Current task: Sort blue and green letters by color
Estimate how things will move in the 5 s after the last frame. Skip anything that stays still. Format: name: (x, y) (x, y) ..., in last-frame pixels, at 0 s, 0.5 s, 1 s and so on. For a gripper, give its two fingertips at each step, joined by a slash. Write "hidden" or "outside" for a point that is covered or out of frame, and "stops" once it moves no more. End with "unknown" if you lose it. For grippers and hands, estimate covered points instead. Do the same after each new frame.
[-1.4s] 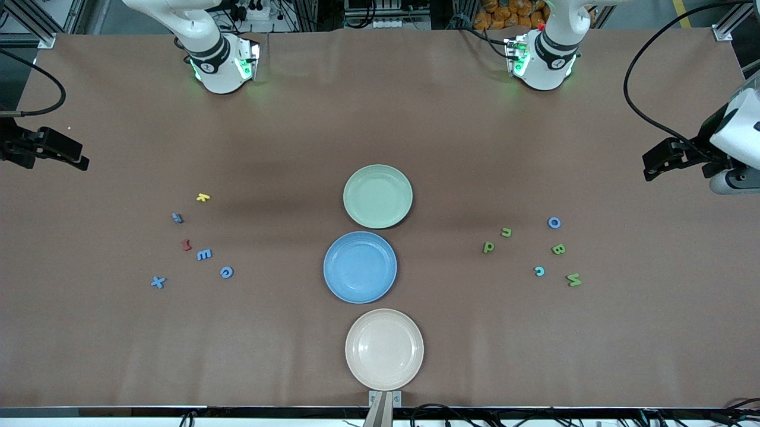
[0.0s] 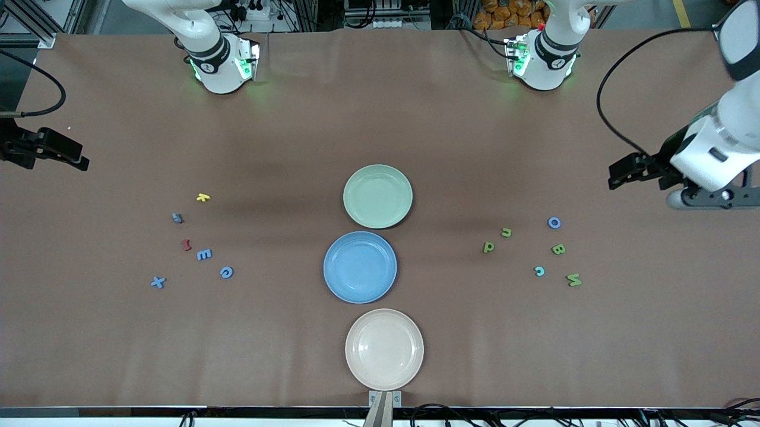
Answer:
robot's left gripper: (611, 186)/(657, 186) (590, 227)/(632, 227) (574, 252)/(606, 248) (558, 256)/(584, 250) (549, 257)/(571, 249) (545, 255)/(566, 248) (545, 253)/(565, 246) (547, 251)/(564, 246) (553, 251)/(564, 248) (544, 253)/(556, 251) (496, 232)/(508, 229)
robot's right gripper: (37, 165)/(86, 166) (33, 166)/(81, 168) (51, 187)/(96, 185) (87, 221)/(123, 212) (122, 231)/(153, 217) (141, 233)/(171, 220) (154, 232)/(181, 219) (161, 226)/(186, 214) (169, 223)/(182, 217) (174, 221)/(179, 219) (175, 221)/(178, 219)

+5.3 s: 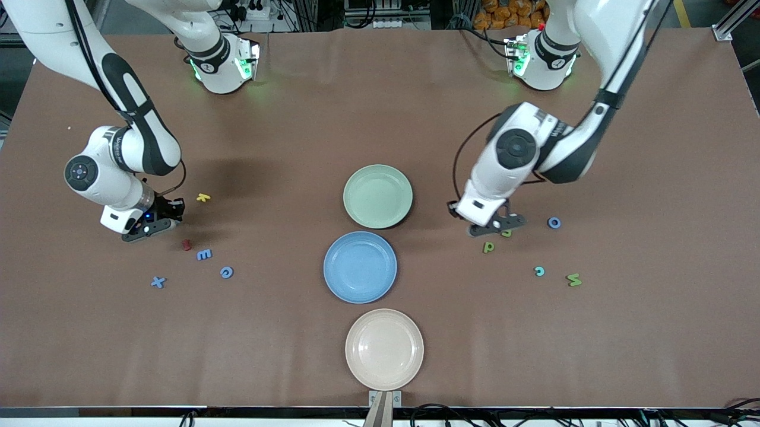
robot's left gripper: (462, 217)/(474, 215) (406, 187)/(418, 183) (375, 173)/(386, 170) (381, 192)/(392, 188) (386, 217)/(413, 210) (439, 239)/(473, 239) (510, 263)/(544, 264) (537, 279)/(569, 274) (549, 283)/(580, 277) (555, 289)/(585, 281) (561, 288)/(590, 279)
robot's right gripper: (176, 219)/(179, 218) (194, 230)/(197, 230) (247, 240)/(250, 240) (308, 259)/(311, 259) (343, 270)/(346, 271) (345, 264)/(360, 269) (330, 263)/(357, 274) (291, 273)/(316, 286) (225, 263)/(247, 284) (206, 258)/(222, 283) (213, 256)/(229, 280)

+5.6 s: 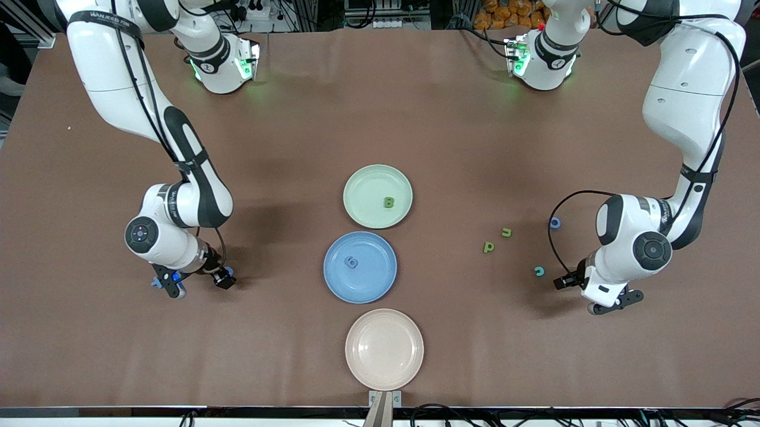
round blue letter G: (226, 272) hidden hidden hidden hidden hidden (373, 259) stops
robot's left gripper: (559, 286)/(583, 277) (560, 285)/(580, 278) (564, 284)/(574, 280) (539, 273)/(551, 271) (472, 244)/(484, 241) (419, 212)/(430, 207) (401, 197)/(411, 192) (381, 193)/(391, 188) (374, 200)/(391, 190) (381, 221)/(409, 207) (440, 237)/(472, 229)
robot's right gripper: (219, 260)/(232, 281) (225, 269)/(231, 277) (228, 272)/(234, 280) (257, 281)/(266, 286) (309, 269)/(320, 273) (341, 254)/(353, 257) (347, 252)/(377, 257) (337, 259)/(367, 265) (292, 279)/(322, 282) (232, 286)/(262, 290) (179, 280)/(205, 293)

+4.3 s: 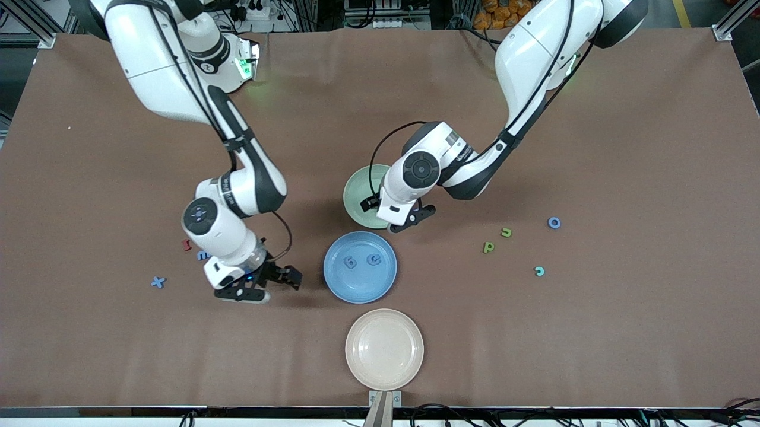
robot's left gripper: (369, 206)/(395, 193) (412, 232)/(443, 220) (465, 243)/(498, 237) (486, 239)/(519, 240) (499, 229)/(530, 236) (496, 225)/(522, 232) (499, 225)/(517, 232) (497, 226)/(515, 233) (495, 228)/(513, 235) (499, 231)/(508, 234) (497, 231)/(506, 234)
robot's right gripper: (265, 285)/(295, 287) (198, 286)/(227, 294) (178, 269)/(198, 290) (184, 257)/(189, 287) (195, 245)/(198, 275) (202, 241)/(205, 269) (208, 244)/(211, 267) (207, 241)/(211, 266) (205, 242)/(210, 266) (202, 243)/(207, 266) (203, 249)/(205, 260)

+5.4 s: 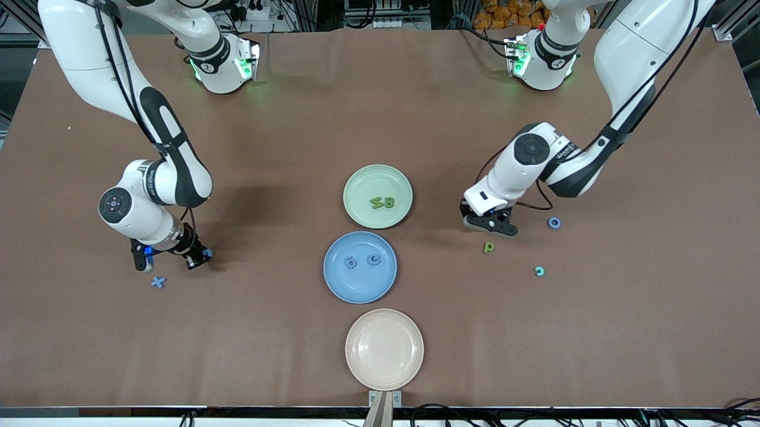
blue letter E: (205, 253) (240, 258) (274, 264) (306, 267) (328, 264) (350, 260) (362, 259) stops
robot's left gripper: (471, 225)/(479, 228) (408, 198)/(417, 199) (372, 179)/(386, 179) (375, 202)/(405, 200) (436, 246)/(468, 245) (459, 255)/(491, 258) (473, 253)/(504, 258) (471, 247)/(502, 253) stops
robot's right gripper: (204, 251)/(206, 259) (220, 255)/(226, 261) (255, 263)/(263, 266) (309, 267)/(318, 268) (353, 256)/(362, 256) (346, 259)/(372, 257) (315, 269)/(346, 269) (252, 283)/(283, 283) (175, 276)/(205, 278) (140, 268)/(170, 273) (129, 272)/(158, 279)

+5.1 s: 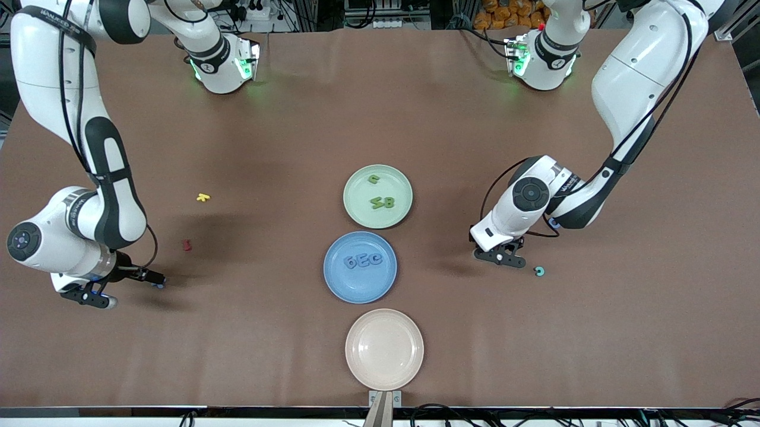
blue letter X: (158, 282) (158, 282) hidden hidden hidden hidden hidden hidden (299, 289) hidden (370, 267)
robot's left gripper: (477, 245)/(497, 250) (480, 247)/(489, 249) (469, 245)/(479, 247) (415, 215)/(424, 216) (381, 188)/(390, 188) (372, 179)/(381, 178) (365, 180)/(388, 179) (395, 220)/(430, 218) (478, 234)/(518, 228) (543, 217)/(589, 211) (609, 191)/(659, 187)
robot's right gripper: (133, 273)/(161, 280) (138, 275)/(166, 283) (140, 277)/(166, 285) (146, 278)/(167, 284) (152, 280)/(162, 283) (155, 282)/(166, 285) (172, 291)/(183, 293) (236, 294)/(247, 295) (299, 286)/(310, 286) (350, 266)/(360, 265) (354, 261)/(378, 258)

